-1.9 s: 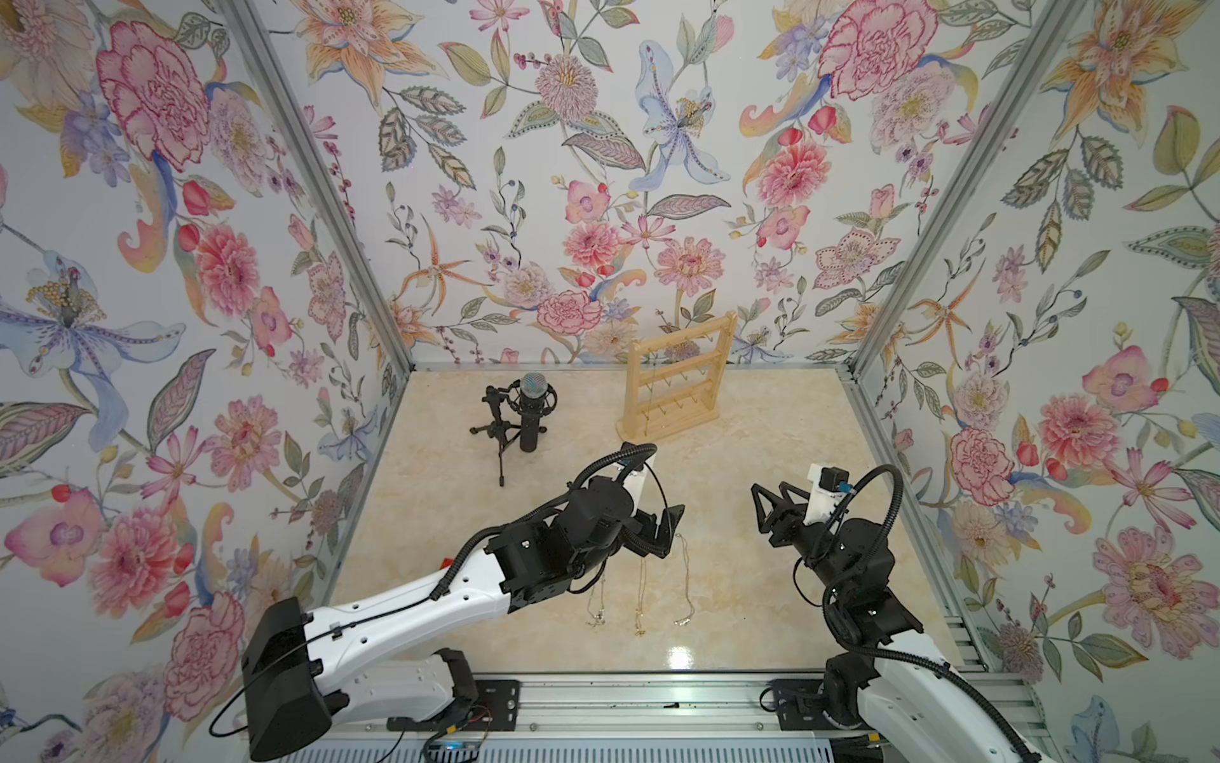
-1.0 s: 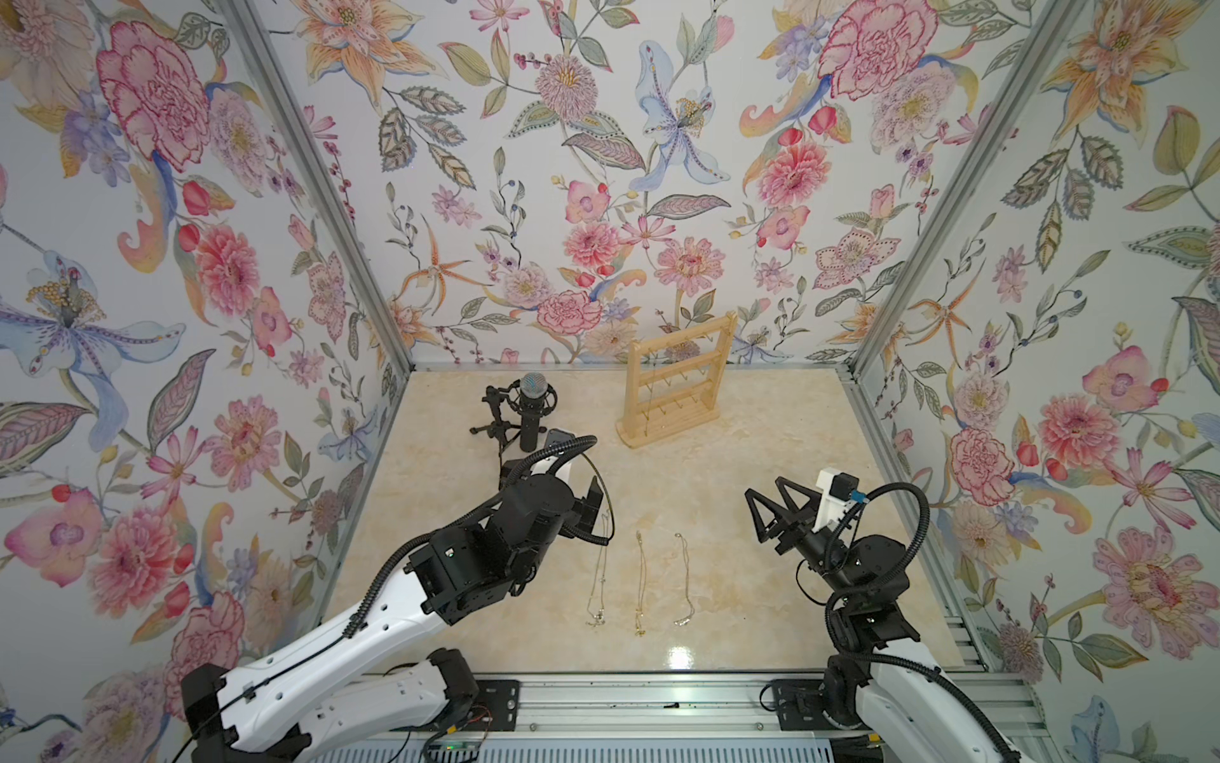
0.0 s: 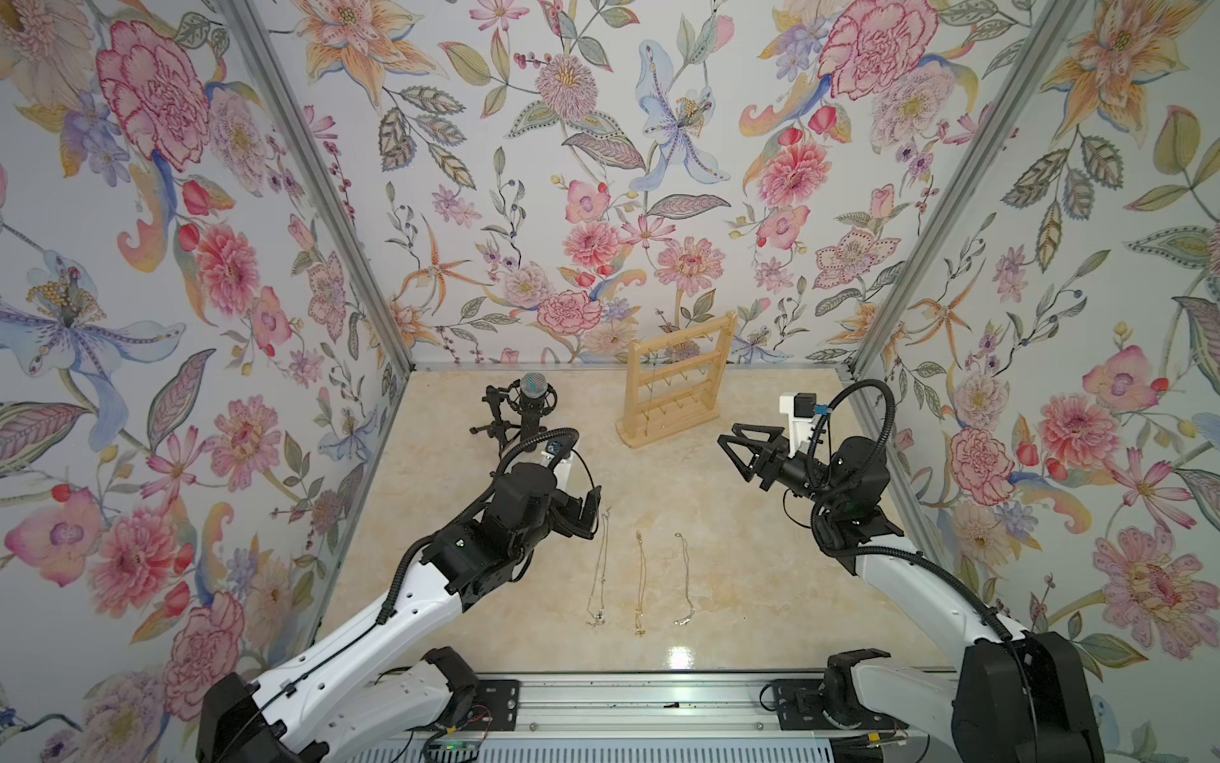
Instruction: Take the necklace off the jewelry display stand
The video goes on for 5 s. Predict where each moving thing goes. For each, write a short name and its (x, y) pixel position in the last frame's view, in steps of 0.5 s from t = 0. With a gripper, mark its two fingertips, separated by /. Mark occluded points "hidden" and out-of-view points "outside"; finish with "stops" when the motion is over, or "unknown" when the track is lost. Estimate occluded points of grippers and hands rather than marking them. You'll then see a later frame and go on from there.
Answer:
robot's left gripper: (548, 468)/(598, 489) (552, 468)/(601, 488) (566, 445)/(614, 464) (565, 441)/(612, 458) (571, 438)/(617, 457) stops
robot's right gripper: (720, 439)/(733, 429) (700, 379)/(711, 374) (686, 367)/(692, 363) (676, 369)/(684, 365) (670, 368)/(679, 364) (669, 366)/(676, 363) stops

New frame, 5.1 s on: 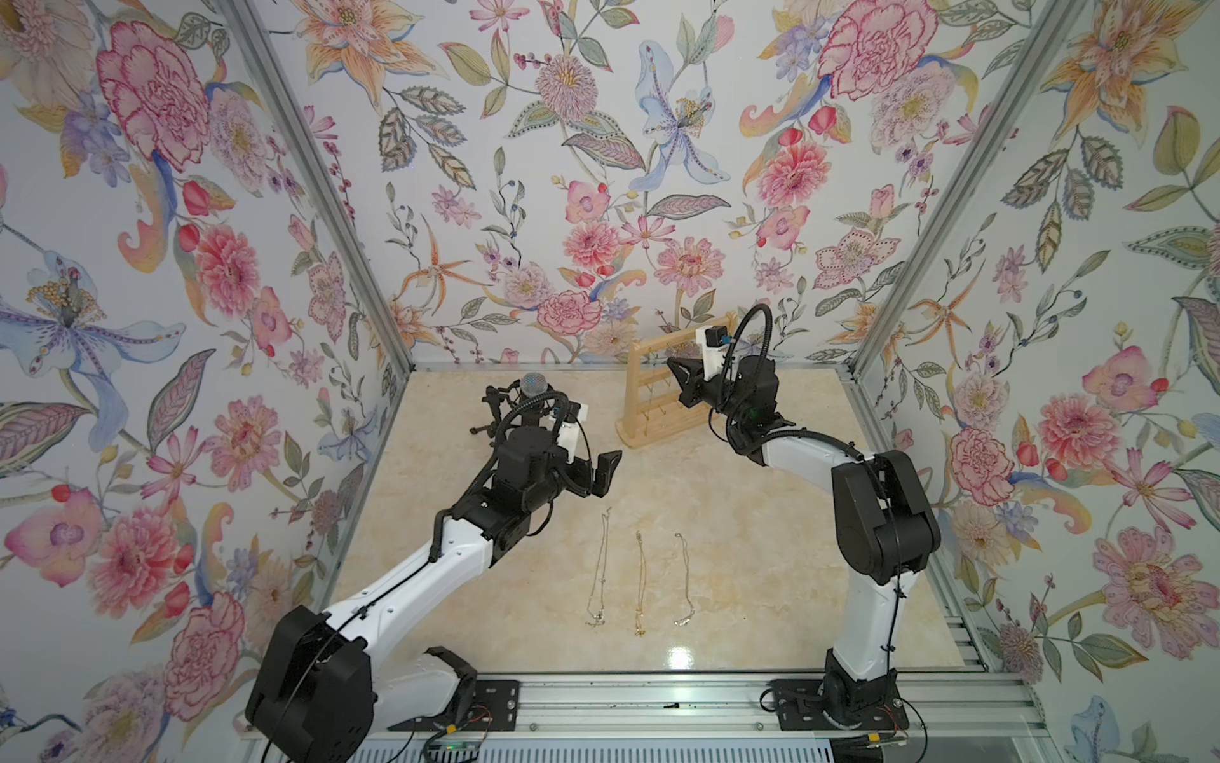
thin chain necklace: (667, 391) (667, 391) (667, 389) (669, 387) (672, 385) (677, 385) (689, 399) (695, 456) (706, 515) (718, 540) (728, 541)
robot's left gripper: (575, 436)/(619, 454) (575, 436)/(619, 454) (577, 437)/(621, 455) (576, 437)/(620, 455) (576, 437)/(620, 455) (575, 437)/(619, 454) (572, 434)/(616, 452) (560, 425)/(607, 445) (542, 421)/(592, 440) (549, 426)/(597, 448) (617, 440)/(652, 478)
robot's right gripper: (668, 361)/(669, 360) (669, 361)/(670, 361) (669, 358)/(670, 358) (672, 355)/(673, 355) (675, 349)/(676, 349) (681, 348)/(682, 348) (692, 357)/(693, 357) (694, 415)/(695, 414) (715, 478)/(715, 478) (720, 501)/(720, 501) (737, 496)/(737, 496)

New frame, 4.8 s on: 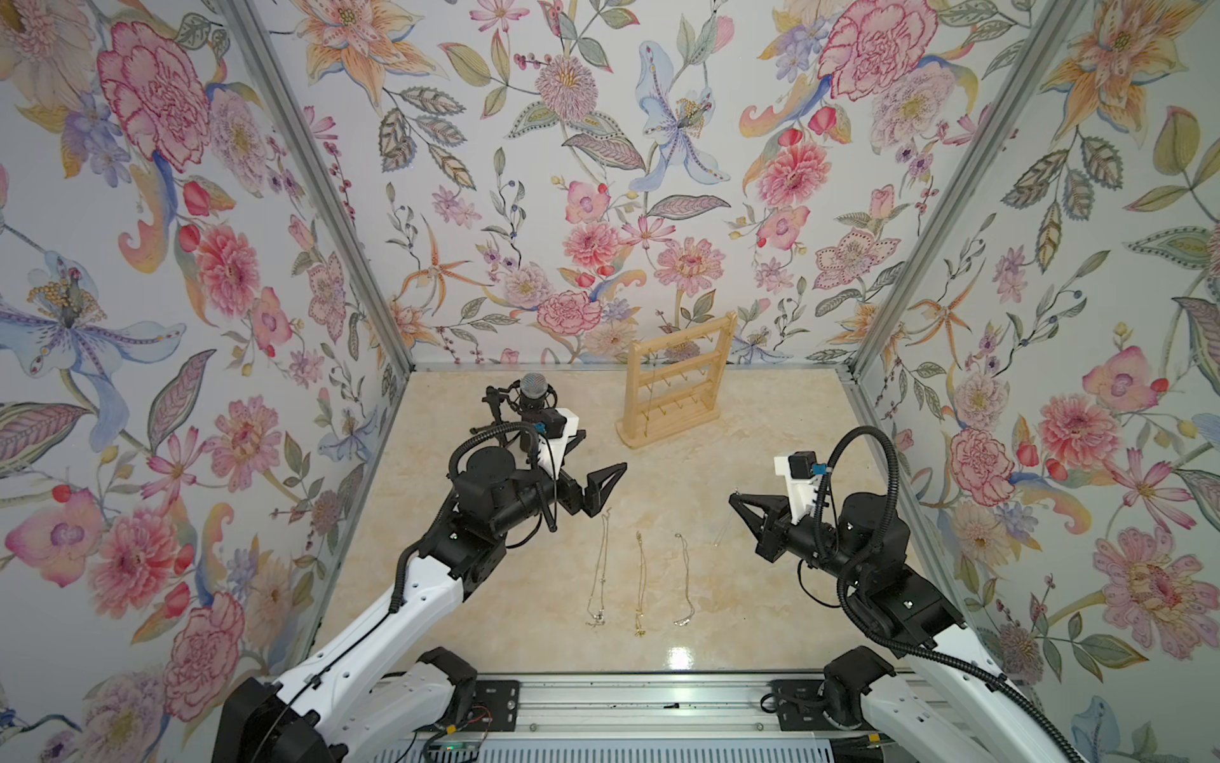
thin chain necklace: (724, 540) (732, 542) (740, 545) stops
robot's left gripper: (586, 434)/(625, 466) (680, 463)/(710, 509) (719, 488)/(742, 529) (743, 507)/(760, 547) (749, 518)/(762, 548) (753, 527)/(763, 551) (754, 541)/(762, 558) (754, 548)/(759, 557) (754, 553)/(756, 558) (751, 559)/(751, 559) (743, 566)/(743, 567)
robot's right gripper: (731, 498)/(731, 498) (742, 495)/(742, 495) (749, 503)/(750, 502) stops

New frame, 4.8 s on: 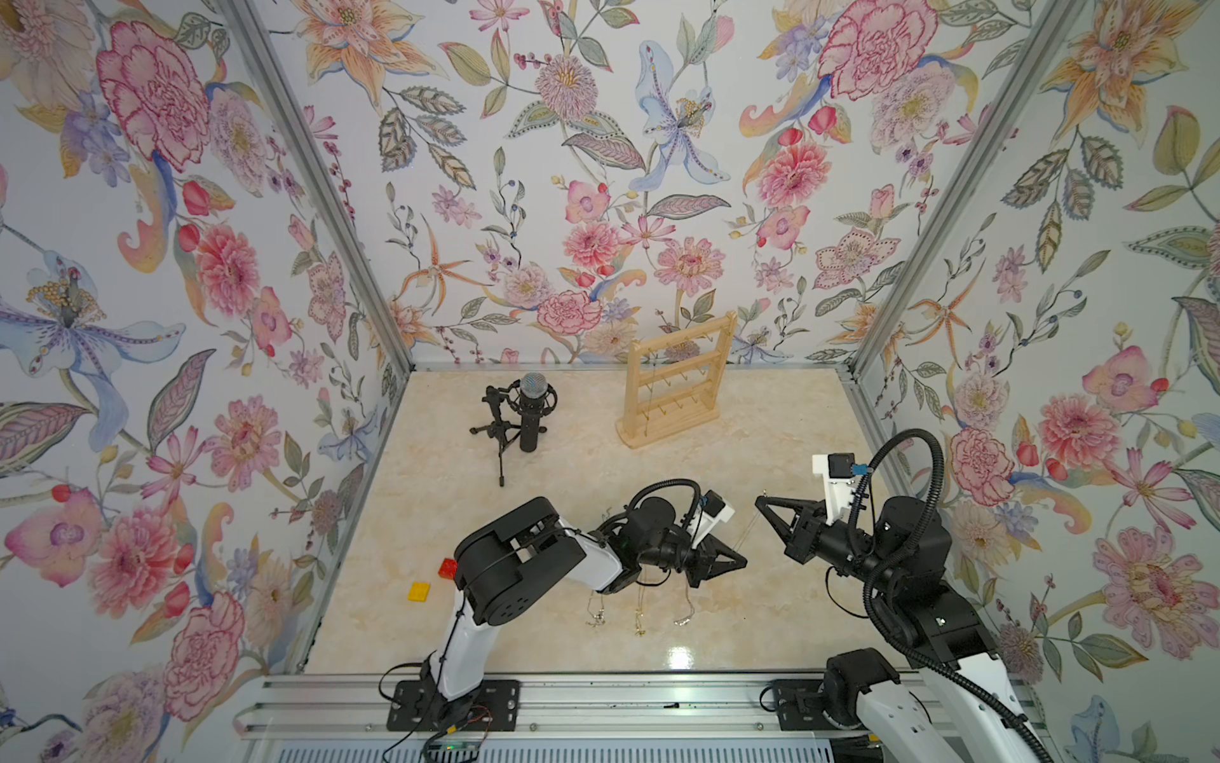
thin chain necklace: (749, 544) (745, 544) (743, 546) (743, 553) (740, 563) (736, 570) (734, 572) stops
robot's left gripper: (746, 564)/(746, 565) (739, 569)/(740, 570) (739, 584)/(739, 585) (740, 603)/(740, 604) (743, 616)/(744, 617) (738, 623)/(739, 624) (739, 621)/(740, 622) (738, 618)/(740, 620) stops
robot's right gripper: (757, 500)/(757, 500) (753, 499)/(754, 499) (752, 497)/(753, 497) (749, 503)/(749, 504) (741, 515)/(742, 515) (733, 518)/(733, 518) (726, 521)/(726, 521) (721, 522)/(722, 522) stops

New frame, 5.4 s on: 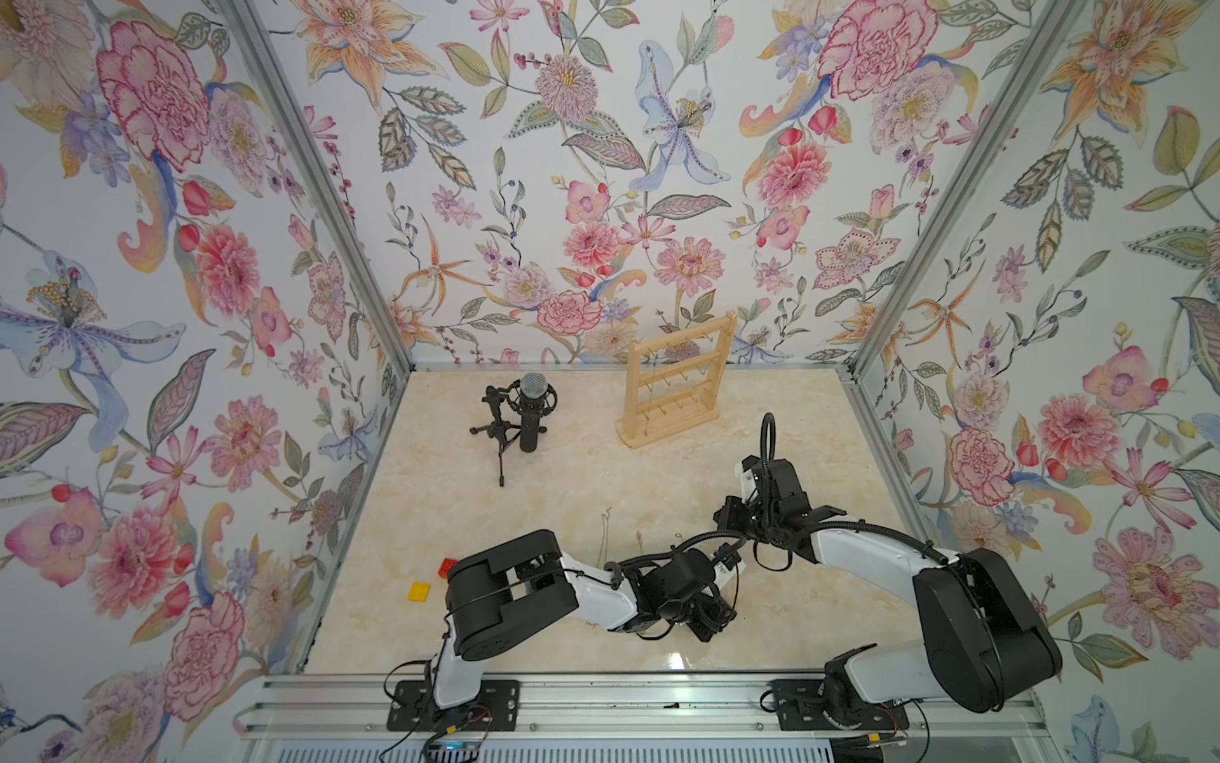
thin chain necklace: (726, 574) (725, 574) (723, 574) (722, 572) (725, 565) (729, 566) (730, 573) (728, 584) (726, 597) (725, 609) (726, 617)
robot's left gripper: (728, 612)/(734, 618) (722, 614)/(729, 622) (721, 612)/(732, 624) (720, 611)/(732, 624) (720, 612)/(732, 624) (720, 612)/(732, 624) (721, 612)/(734, 624) (715, 613)/(734, 632) (700, 616)/(722, 640) (698, 603)/(721, 630) (701, 593)/(723, 620)
robot's right gripper: (715, 517)/(716, 517) (714, 518)/(715, 518) (714, 518)/(715, 518) (721, 514)/(721, 514) (728, 509)/(729, 509) (737, 518)/(737, 518) (737, 527)/(737, 527) (735, 535)/(735, 535) (733, 549)/(733, 548) (730, 568)/(730, 568) (733, 578)/(734, 578)

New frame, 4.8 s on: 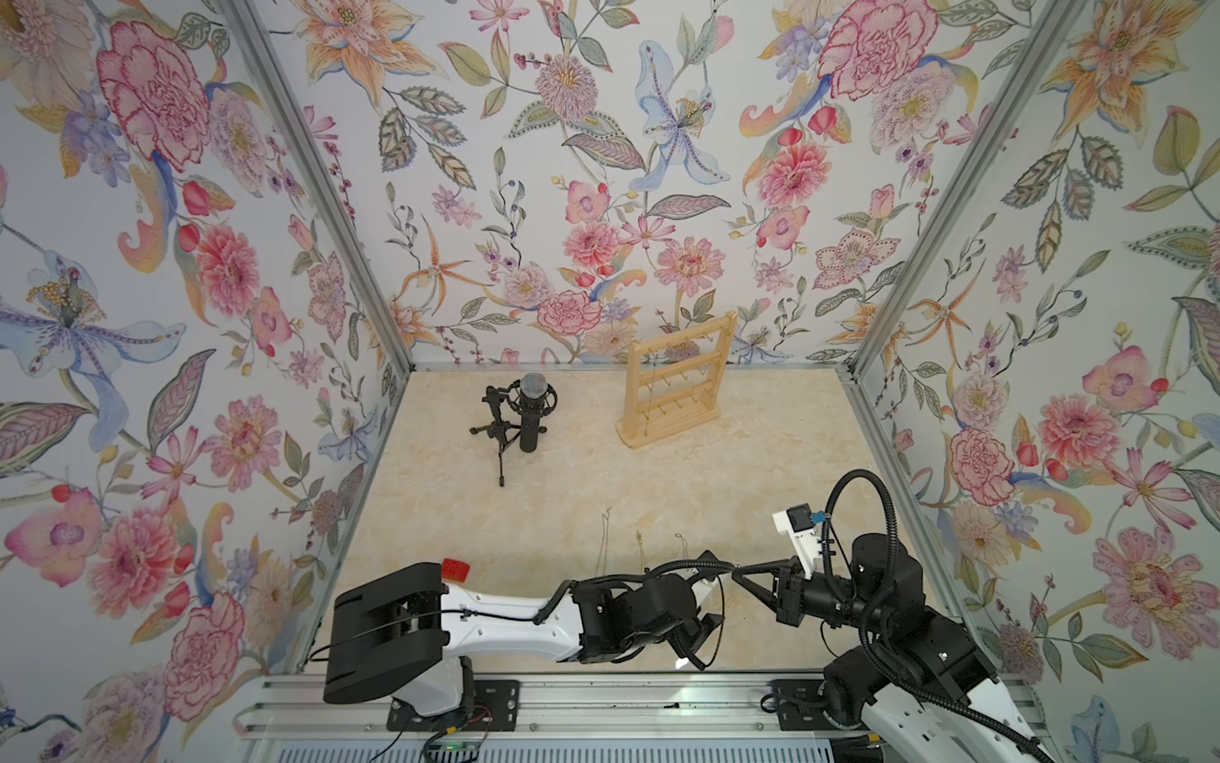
thin chain necklace: (726, 616) (724, 618) (728, 608) (726, 596) (722, 584) (722, 580) (722, 579) stops
robot's left gripper: (700, 594)/(722, 622) (701, 594)/(722, 620) (699, 602)/(717, 625) (710, 605)/(724, 624) (709, 610)/(721, 628) (717, 613)/(725, 624) stops
robot's right gripper: (732, 574)/(733, 573) (731, 576)/(731, 576) (737, 562)/(738, 562) (732, 546)/(733, 546) (726, 535)/(727, 535) (727, 530)/(727, 530) (727, 529)/(727, 529) (719, 523)/(719, 523) (714, 520)/(715, 520) (710, 514)/(716, 514) (712, 509)/(724, 510)

